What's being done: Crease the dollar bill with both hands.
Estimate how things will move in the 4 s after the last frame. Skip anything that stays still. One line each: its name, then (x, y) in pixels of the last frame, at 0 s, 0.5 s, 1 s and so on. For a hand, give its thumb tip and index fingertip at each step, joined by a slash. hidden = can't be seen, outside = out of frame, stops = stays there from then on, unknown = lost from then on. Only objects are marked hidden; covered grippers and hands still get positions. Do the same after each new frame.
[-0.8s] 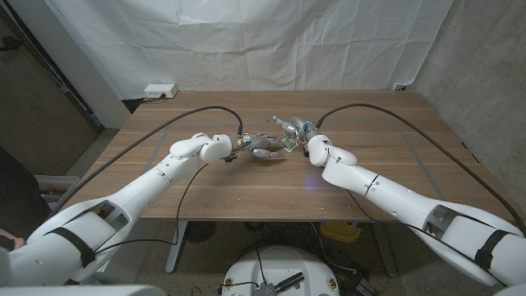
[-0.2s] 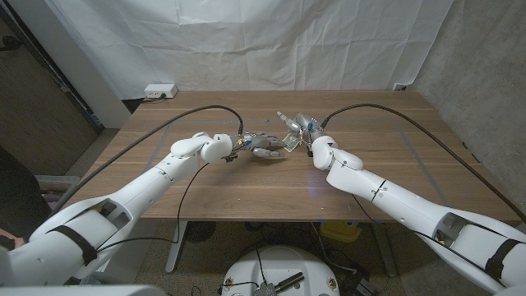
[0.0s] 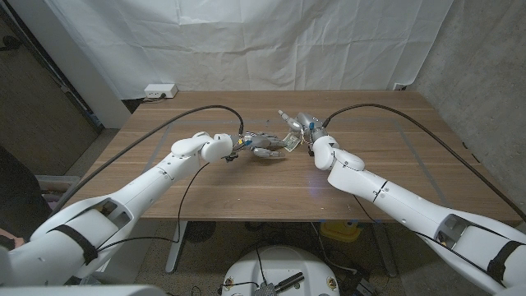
left robot hand: (279, 155)/(288, 144) (280, 153)/(288, 143) (280, 152)/(288, 142) (280, 152)/(288, 142) (280, 153)/(288, 143) (281, 152)/(287, 142) (281, 146)/(288, 137) (280, 136)/(286, 126) (277, 123)/(281, 115)
right robot hand: (279, 111)/(289, 133) (279, 112)/(290, 134) (279, 115)/(289, 135) (279, 115)/(290, 136) (281, 111)/(291, 133) (285, 104)/(291, 127) (295, 97)/(294, 121) (304, 94)/(298, 117) (313, 91)/(304, 111)

